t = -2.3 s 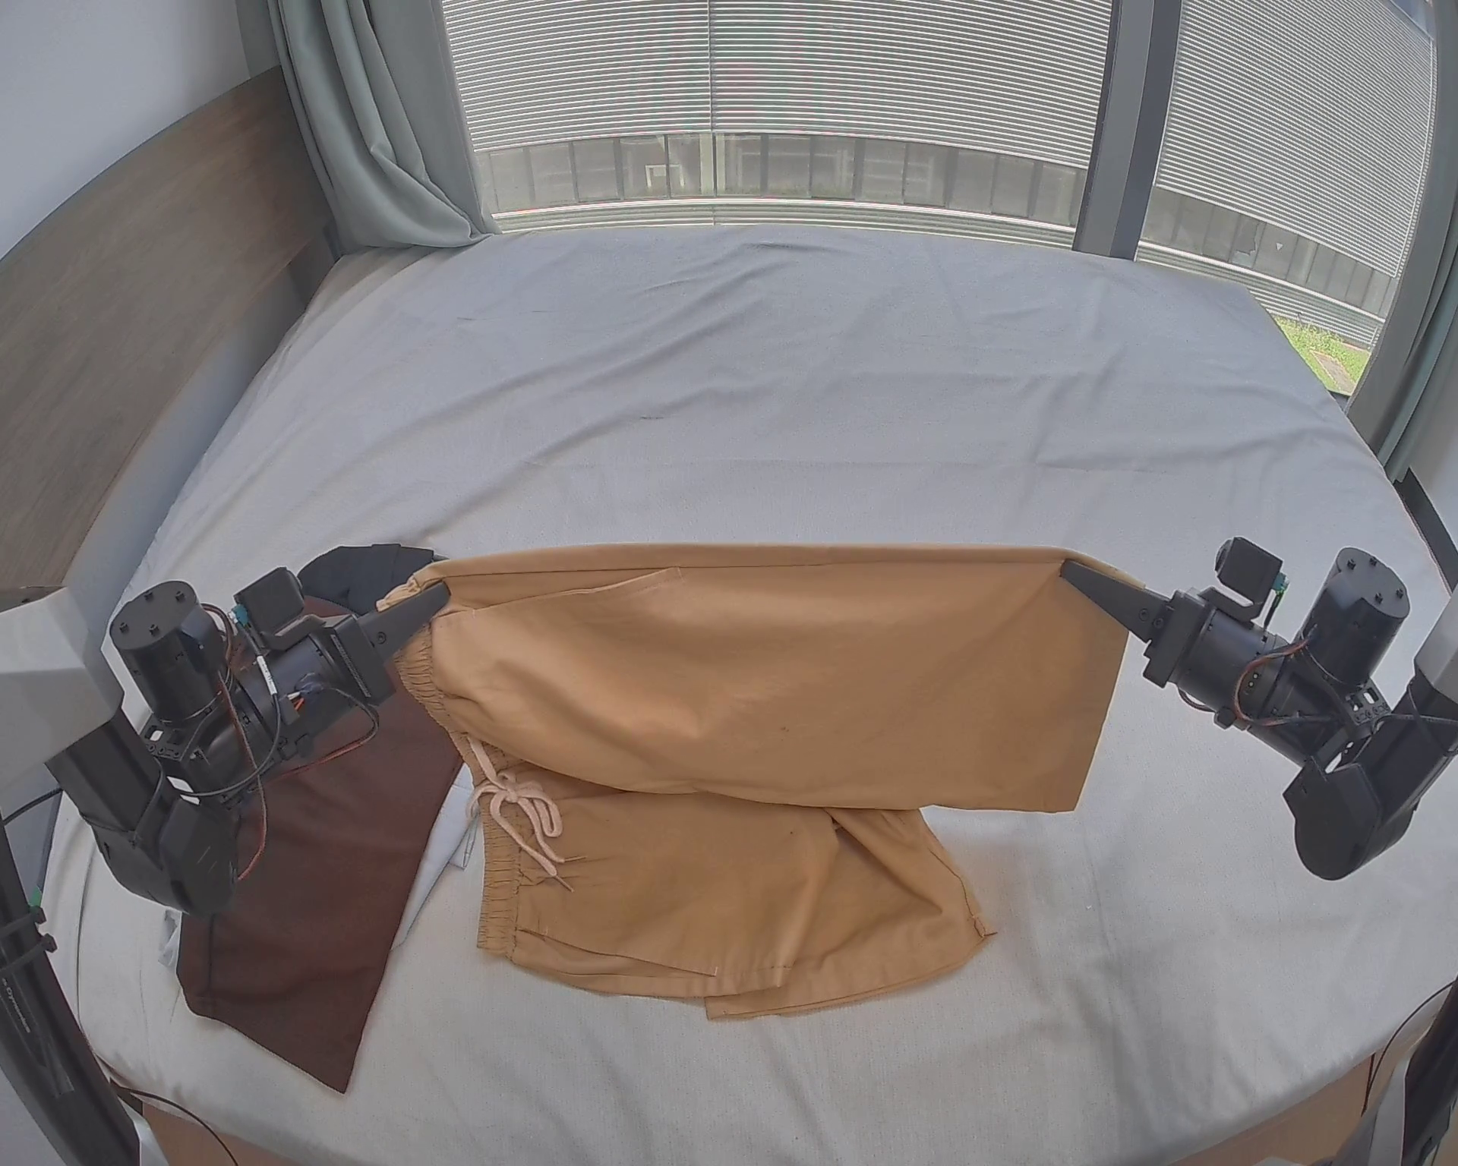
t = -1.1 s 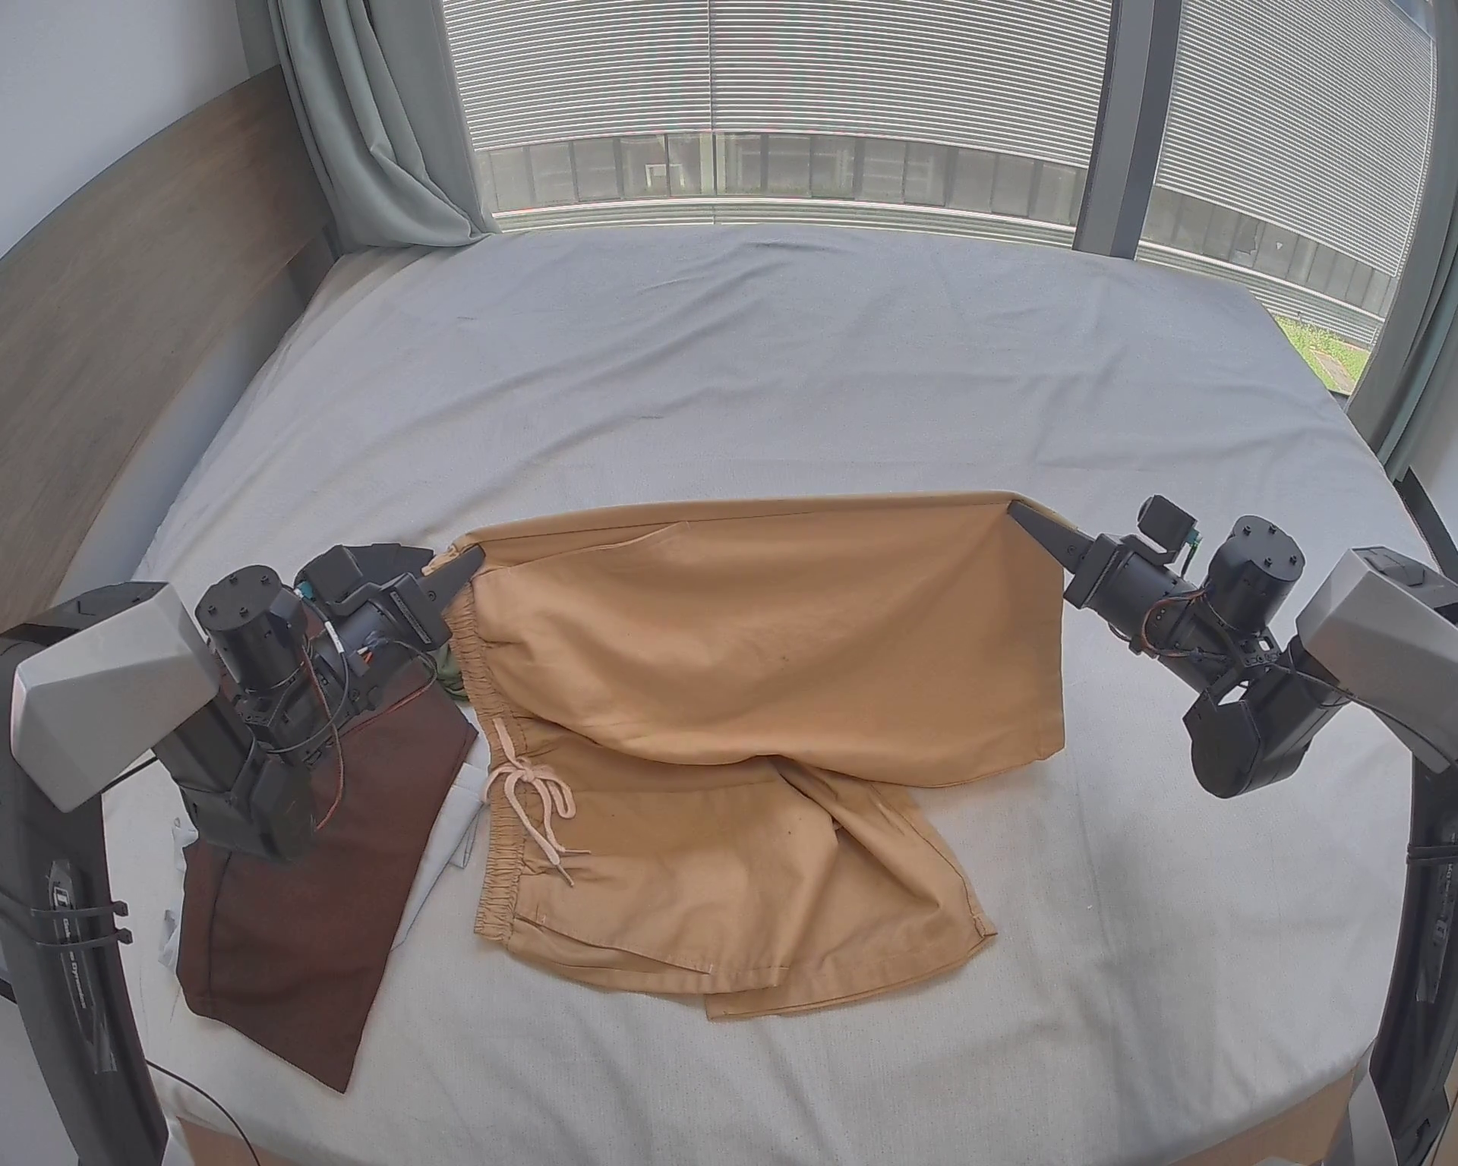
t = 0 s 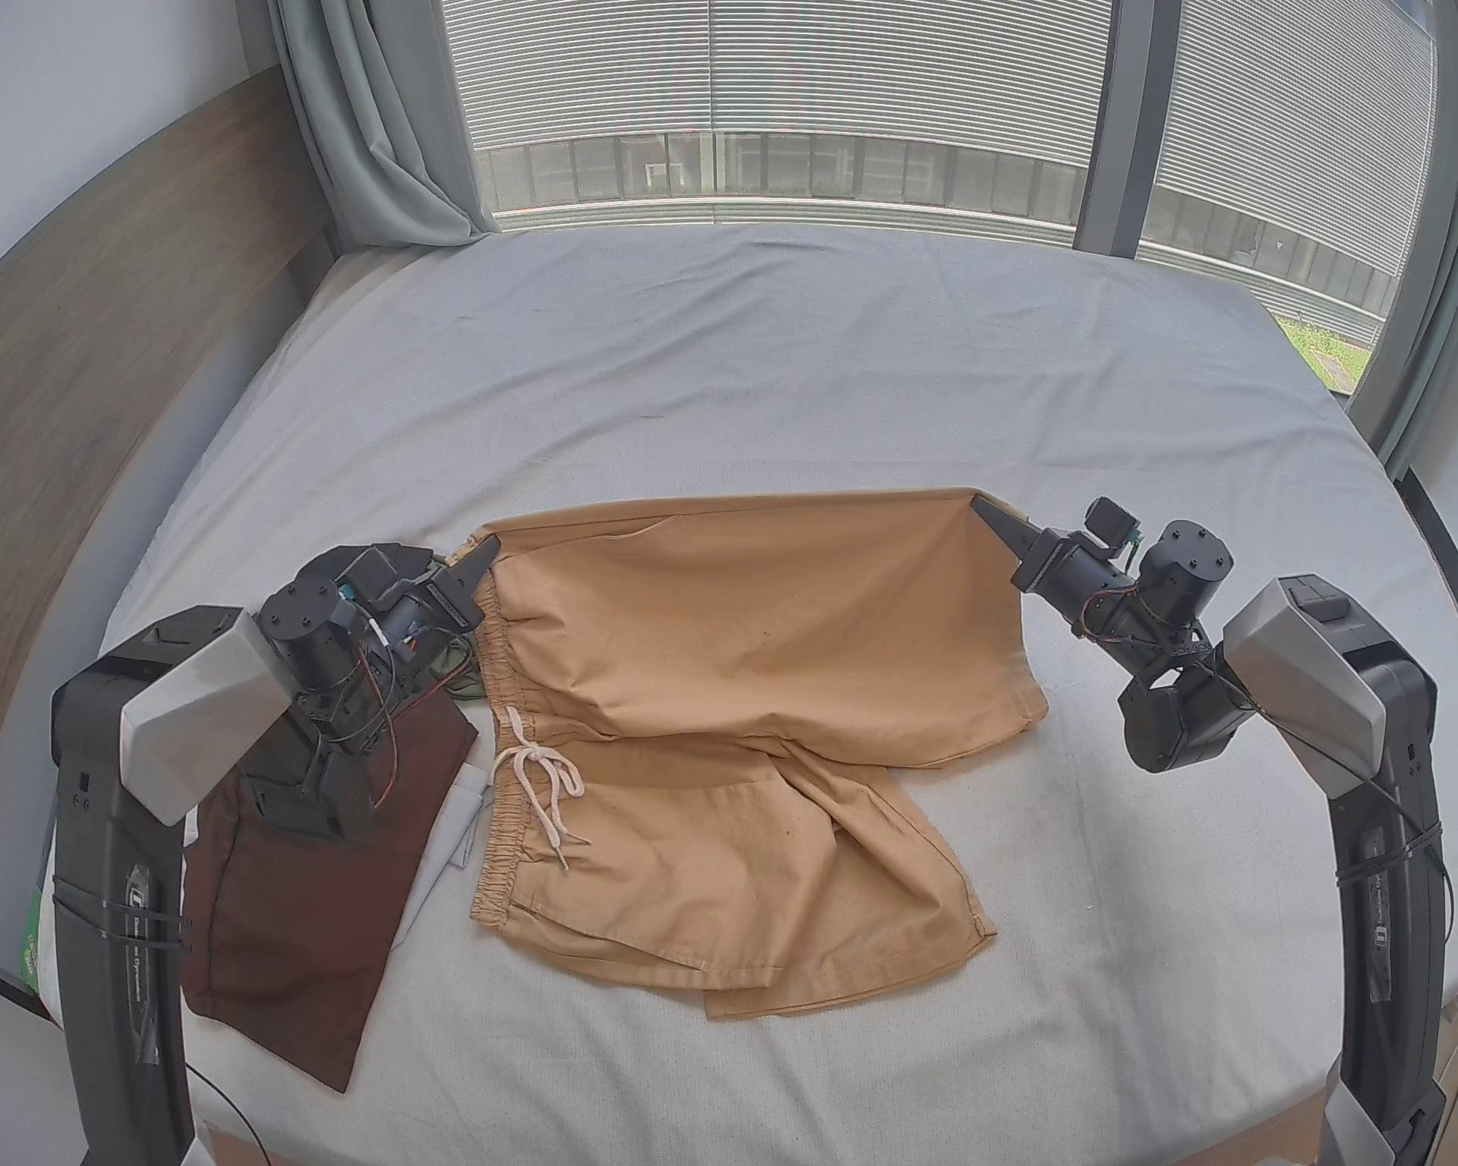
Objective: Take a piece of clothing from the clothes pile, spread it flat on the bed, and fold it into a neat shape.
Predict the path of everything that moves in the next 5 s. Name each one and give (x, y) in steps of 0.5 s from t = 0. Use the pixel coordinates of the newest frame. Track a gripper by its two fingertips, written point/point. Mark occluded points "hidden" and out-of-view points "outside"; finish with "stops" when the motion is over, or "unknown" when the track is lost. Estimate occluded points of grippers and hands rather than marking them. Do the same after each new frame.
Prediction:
tan drawstring shorts: (736, 733) (734, 758) stops
robot's left gripper: (489, 546)/(492, 545) (478, 573)/(522, 536) (466, 606)/(510, 567) (418, 652)/(460, 614) (379, 669)/(401, 657) (376, 709)/(409, 725) (398, 759)/(439, 788) (406, 788)/(448, 815) stops
robot's right gripper: (981, 498)/(983, 499) (956, 503)/(998, 513) (953, 530)/(996, 539) (968, 586)/(1015, 588) (995, 665)/(1037, 648) (1009, 666)/(1049, 647) (992, 743)/(1038, 711) (978, 799)/(1030, 759) (980, 873)/(1034, 839) (973, 927)/(1027, 900) (957, 946)/(1011, 923)

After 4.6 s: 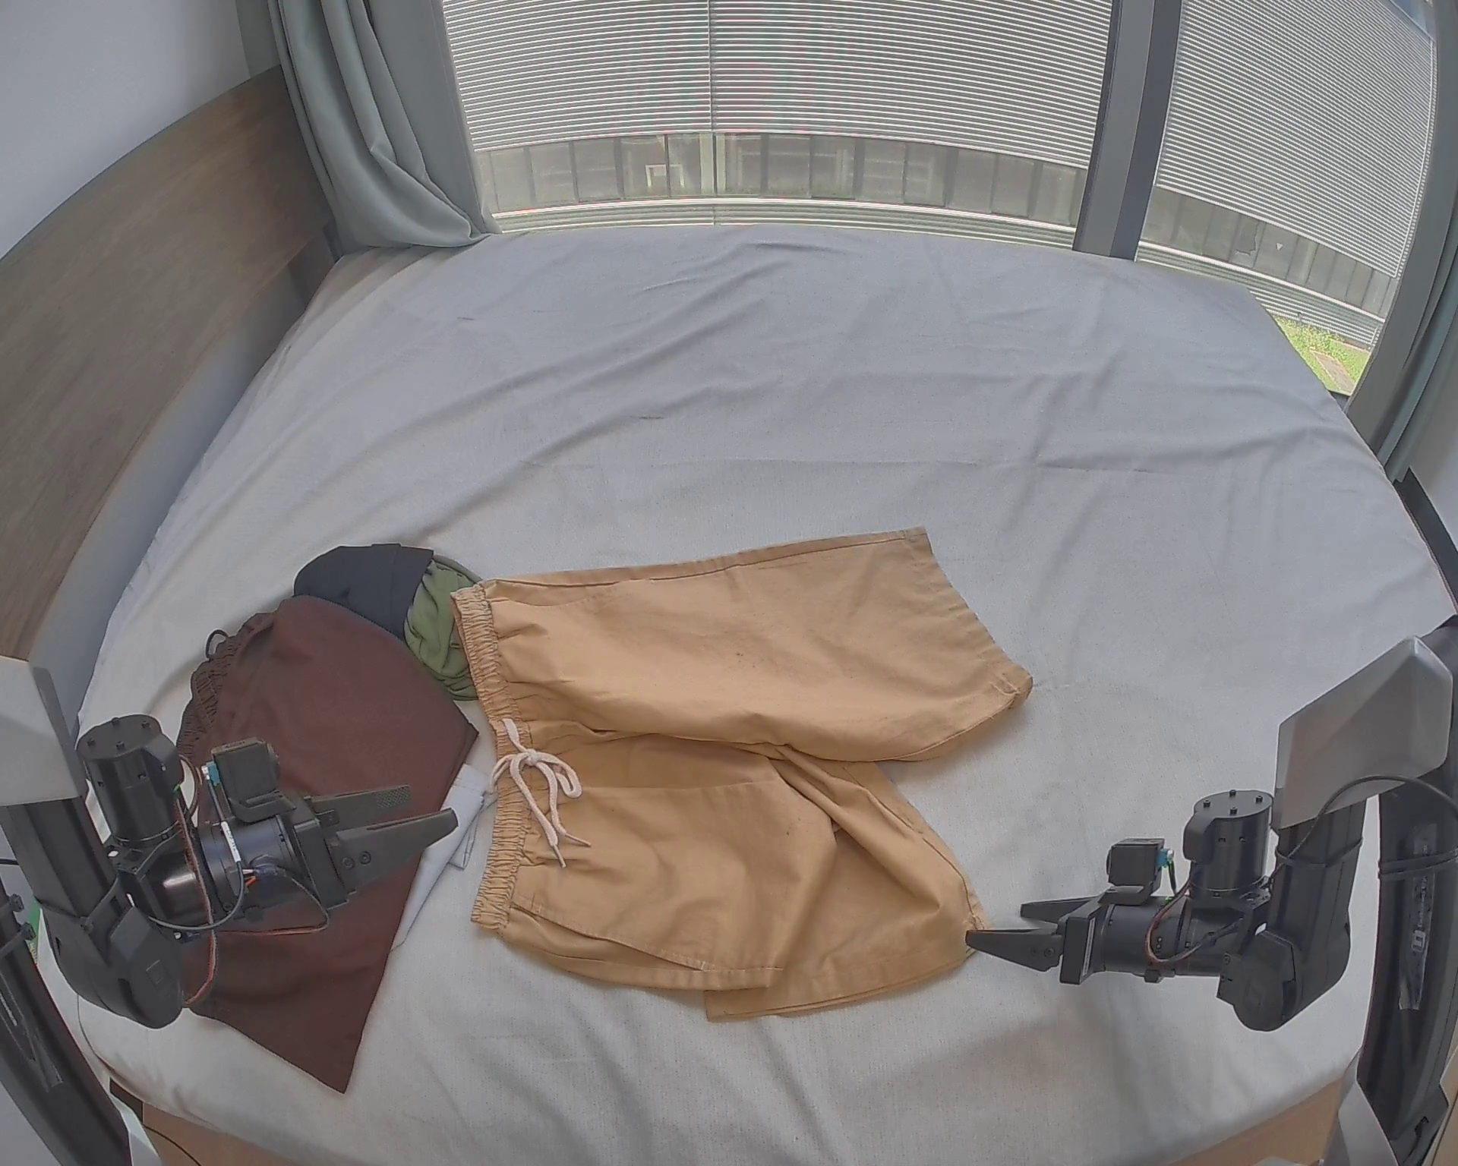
robot's right gripper: (970, 932)/(1024, 906) (953, 945)/(1007, 925) (968, 937)/(976, 935) (989, 912)/(991, 911) (1024, 860)/(1027, 860) (1033, 793)/(1036, 793) (1030, 741)/(1033, 741) (1027, 716)/(1029, 717) (1004, 720)/(1052, 723) (1001, 831)/(1050, 817) (974, 910)/(1026, 887)

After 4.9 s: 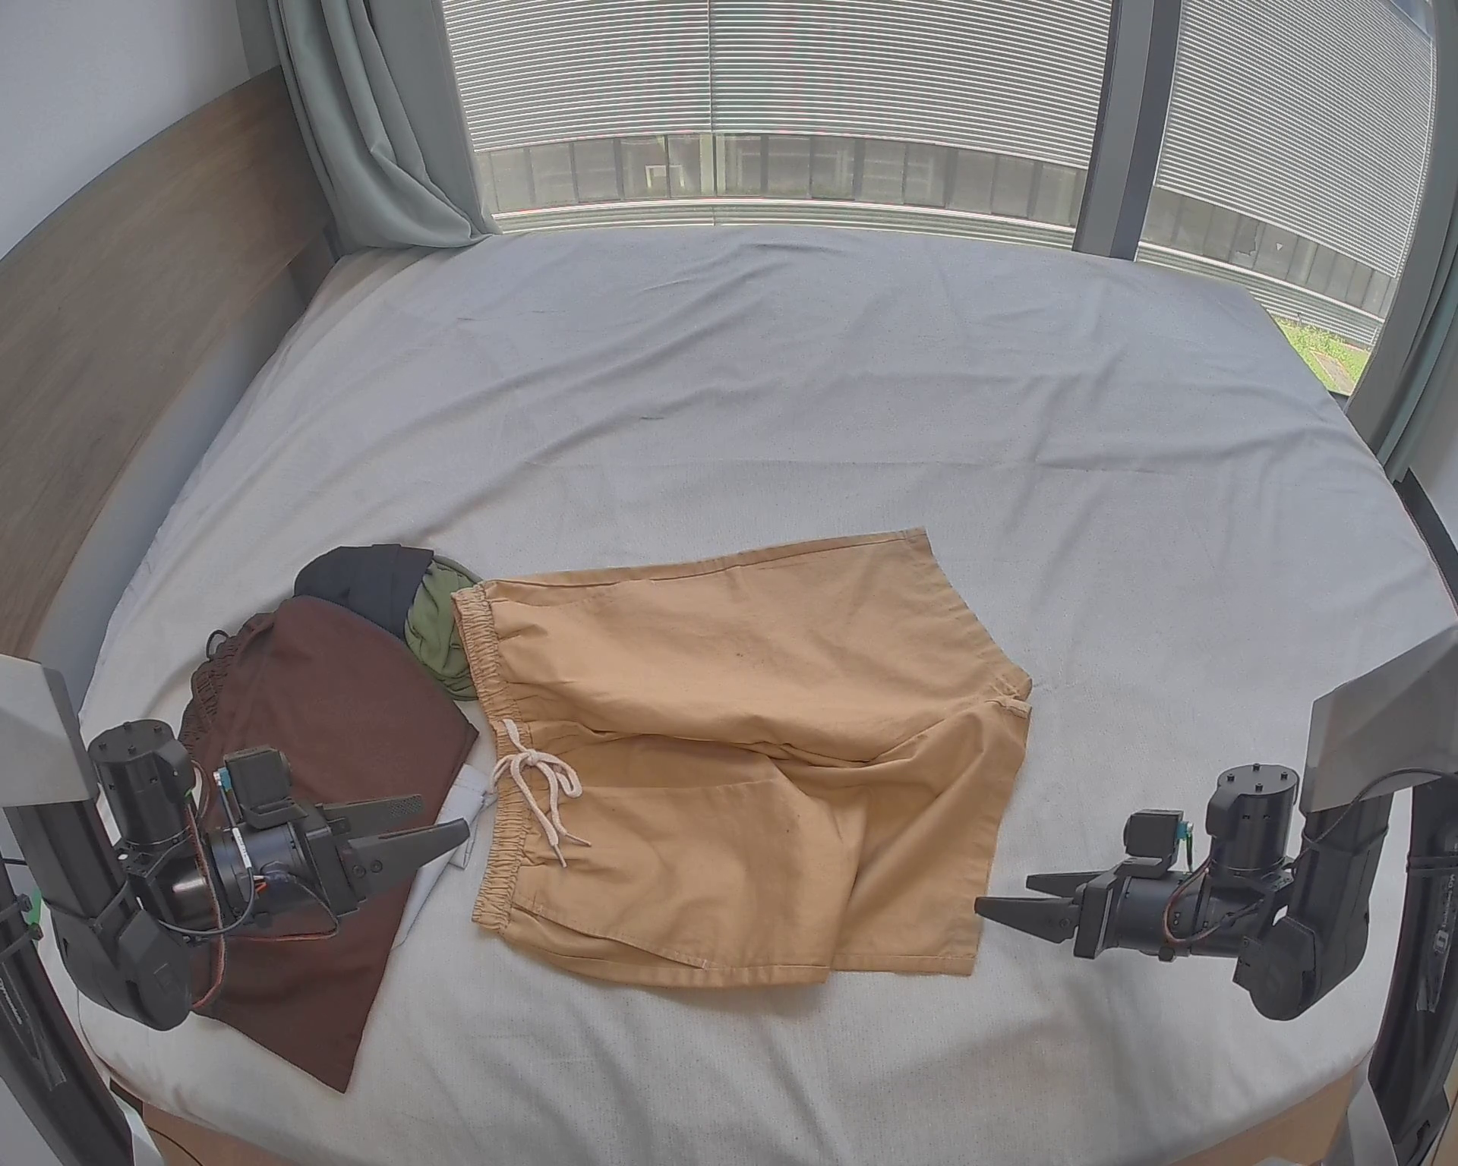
robot's left gripper: (420, 803)/(463, 831) (422, 813)/(465, 839) (425, 828)/(470, 854) (426, 830)/(471, 856) (427, 830)/(472, 856) (428, 831)/(472, 857) (431, 837)/(475, 863) (435, 847)/(480, 871) (444, 876)/(487, 895) (460, 896)/(507, 910) (479, 910)/(530, 918)
robot's right gripper: (979, 900)/(1030, 877) (957, 945)/(1010, 922) (949, 960)/(1002, 938) (926, 965)/(983, 942) (907, 957)/(963, 940) (946, 938)/(949, 938) (1011, 917)/(1014, 917) (1044, 904)/(1047, 904) stops

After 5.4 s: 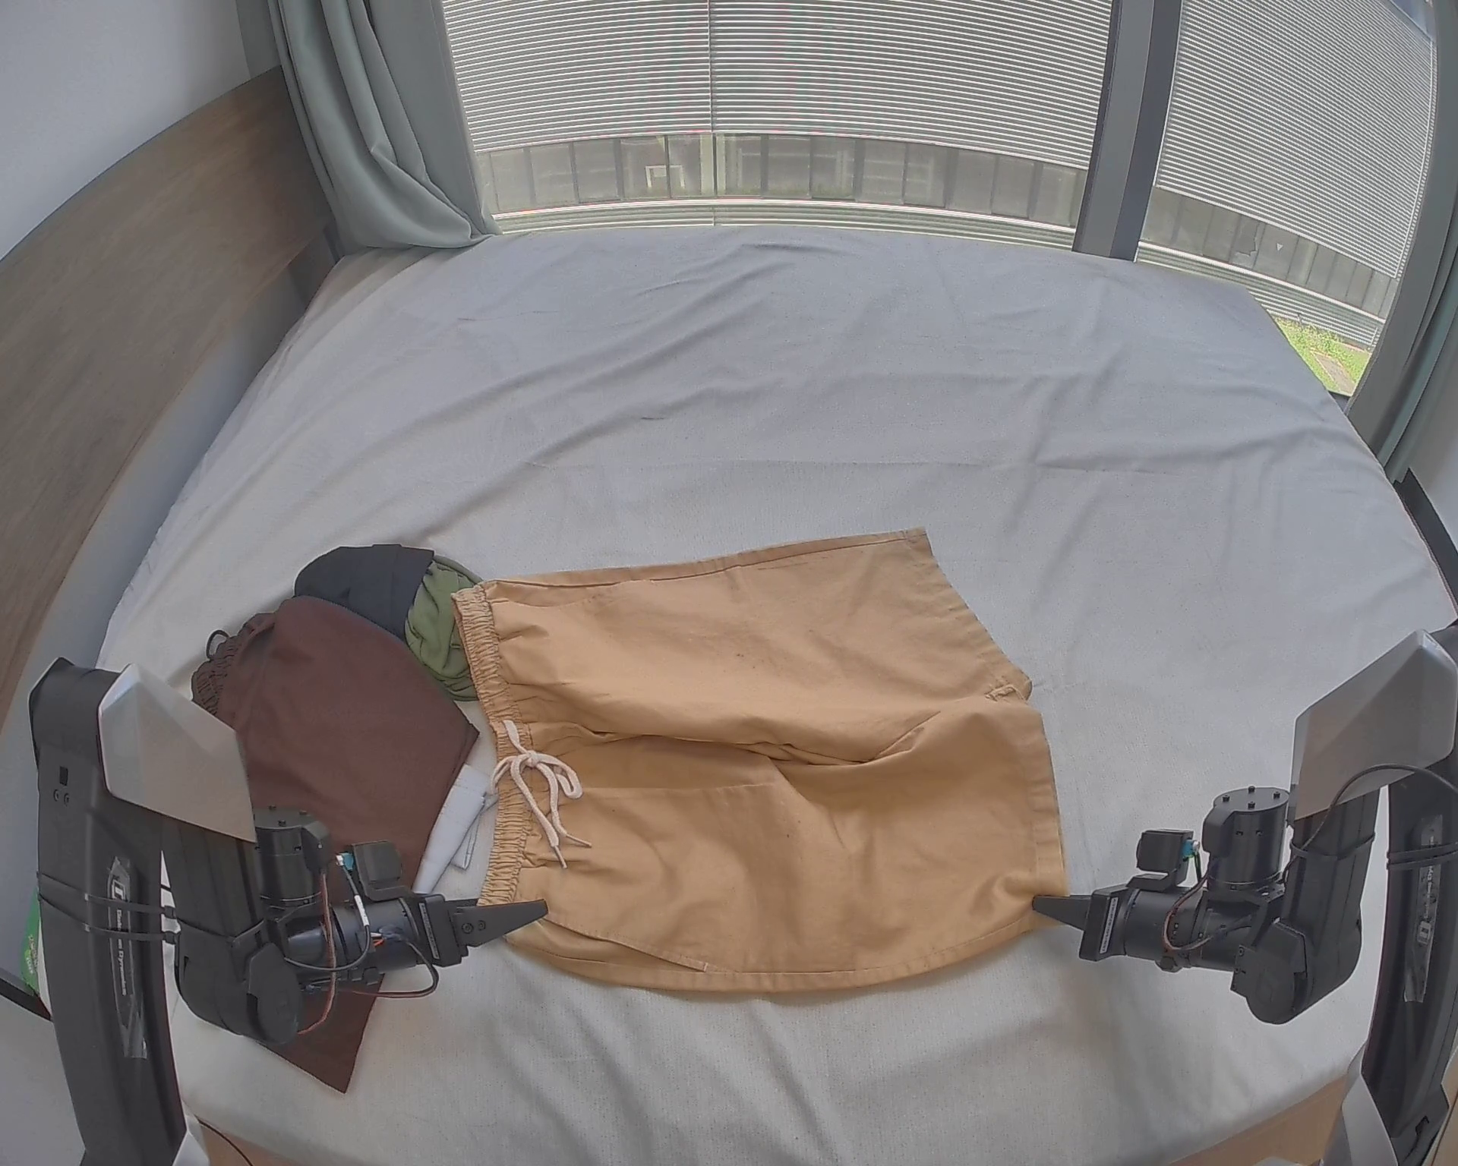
tan drawstring shorts: (759, 770) (759, 771) (757, 779) (756, 790) (756, 802) (755, 814) (750, 826) (750, 829) (747, 824) (745, 811) (743, 803)
robot's left gripper: (490, 909)/(543, 912) (517, 915)/(522, 916) (495, 926)/(500, 926) (489, 960)/(493, 962) (484, 970)/(487, 972) (472, 991)/(476, 994) (471, 1022)/(475, 1025) (473, 1025)/(477, 1029) (473, 985)/(477, 988) (470, 940)/(473, 943) (467, 923)/(470, 926)
robot's right gripper: (1037, 899)/(1040, 898) (1036, 904)/(1039, 903) (1040, 918)/(1044, 917) (1050, 953)/(1054, 952) (1059, 975)/(1062, 974) (1058, 979)/(1062, 978) (1068, 997)/(1071, 995) (1066, 994)/(1069, 992) (1059, 972)/(1061, 970) (1056, 925)/(1058, 923) (1062, 902)/(1064, 900)

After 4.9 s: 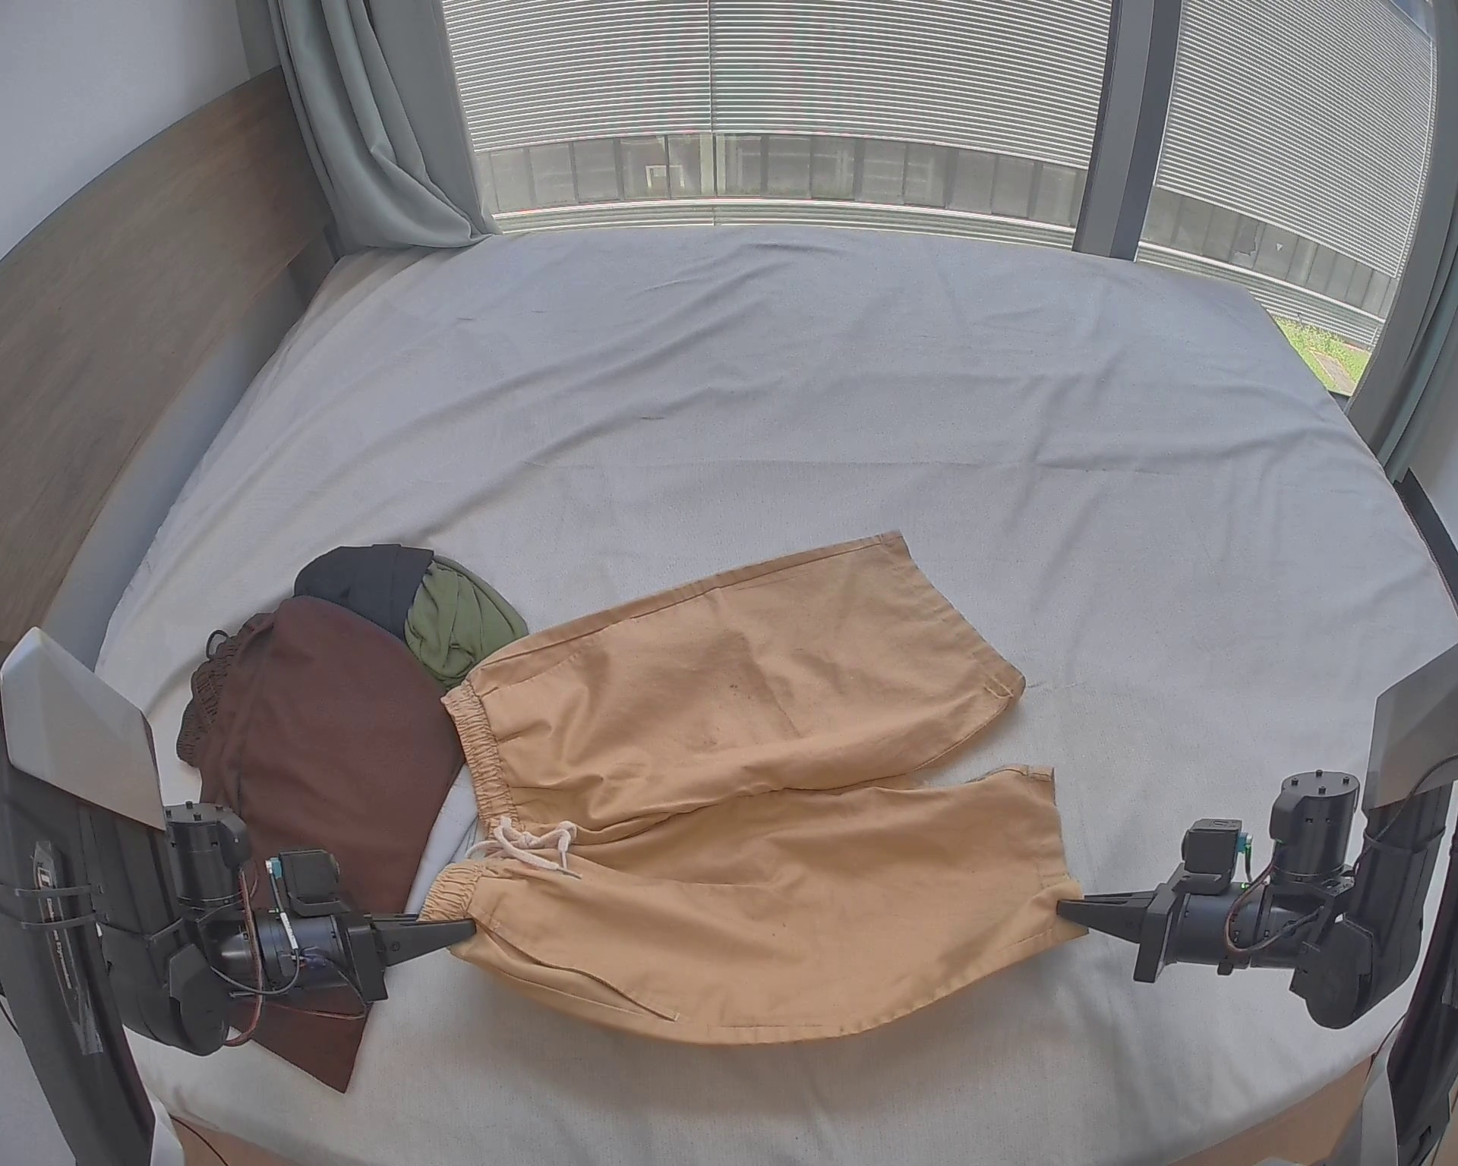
tan drawstring shorts: (743, 804) (743, 797) (741, 784) (739, 769) (737, 748) (739, 724) (746, 711) (747, 700) (747, 692) stops
robot's left gripper: (468, 927)/(471, 930) (464, 911)/(467, 913) (461, 893)/(464, 895) (452, 869)/(454, 871) (448, 859)/(451, 861) (447, 842)/(450, 843) (447, 791)/(451, 790) (447, 751)/(451, 750) (448, 727)/(452, 725) (451, 724)/(455, 721) (463, 712)/(467, 709)
robot's right gripper: (1061, 905)/(1063, 903) (1071, 897)/(1072, 895) (1073, 881)/(1075, 878) (1075, 815)/(1077, 813) (1071, 752)/(1073, 751) (1062, 669)/(1064, 668) (1048, 606)/(1049, 606) (1021, 557)/(1023, 558) (1000, 521)/(1001, 522) (981, 509)/(983, 510) (962, 506)/(963, 507)

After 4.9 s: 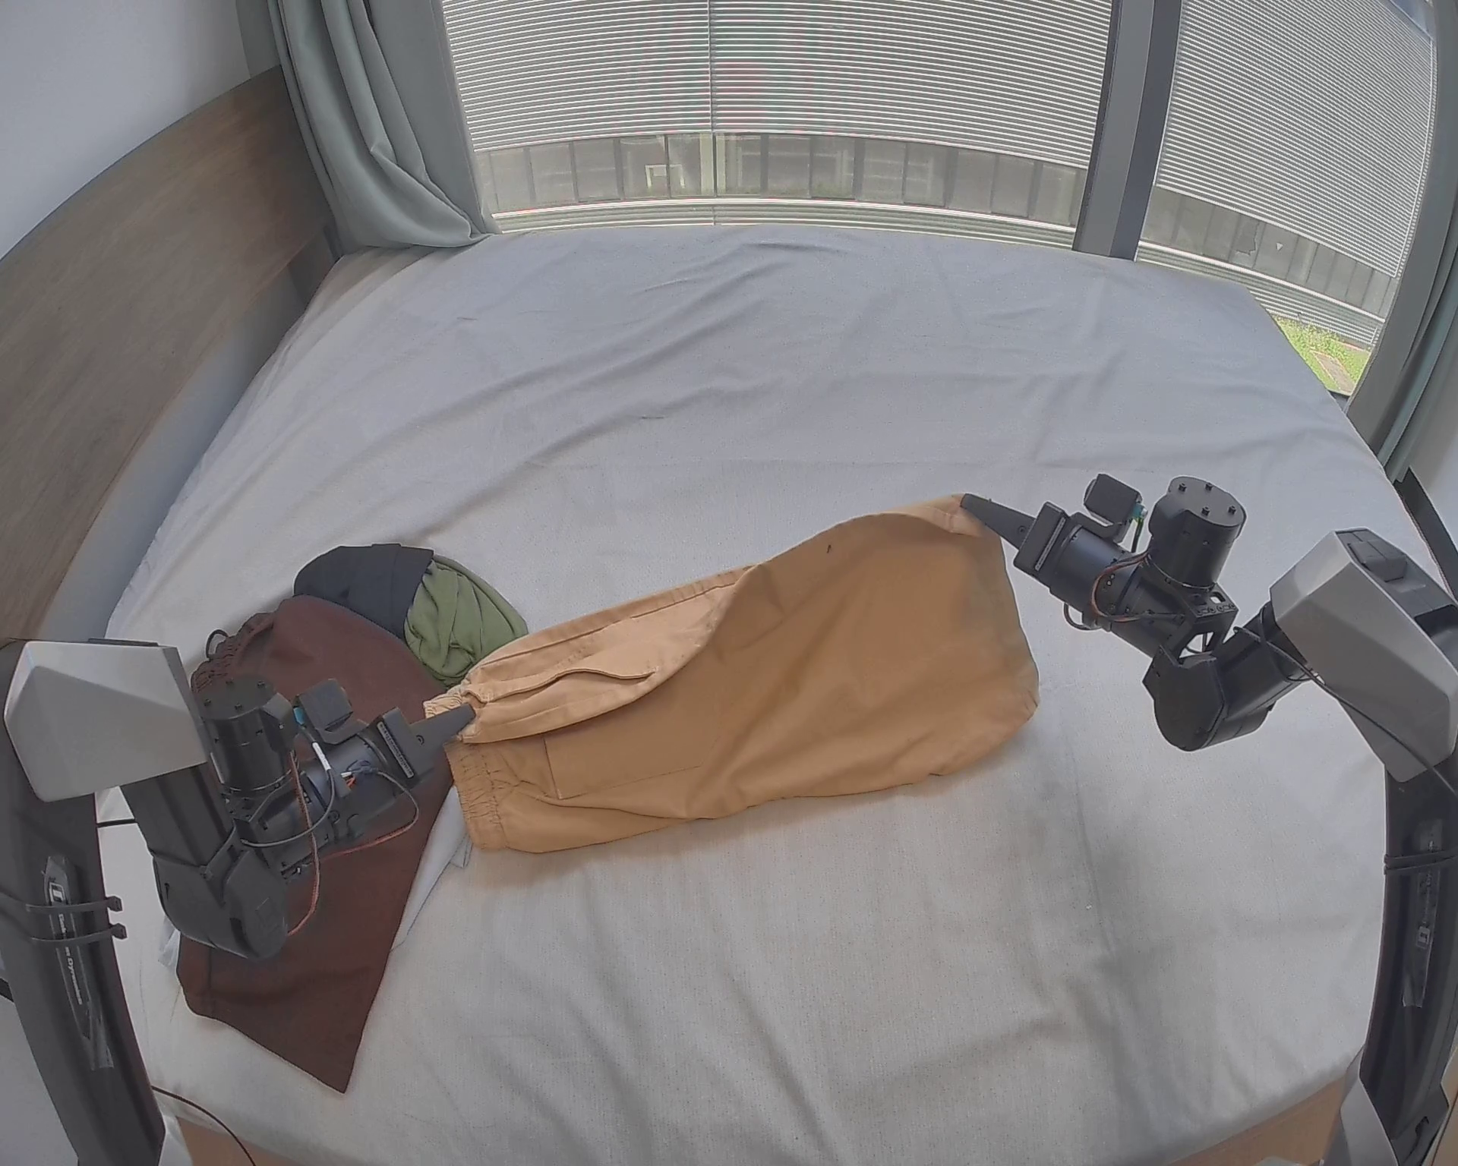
robot's left gripper: (465, 716)/(469, 713) (467, 716)/(471, 713) (441, 724)/(489, 688) (434, 715)/(482, 676) (426, 692)/(473, 650) (427, 692)/(475, 650) (426, 697)/(478, 661) stops
robot's right gripper: (966, 500)/(967, 501) (951, 523)/(952, 524) (930, 516)/(964, 538) (916, 526)/(959, 553) (937, 563)/(981, 592) (955, 629)/(996, 657) (935, 671)/(979, 699) (925, 721)/(974, 747) (910, 748)/(959, 772) (884, 748)/(936, 772) (859, 735)/(911, 760)

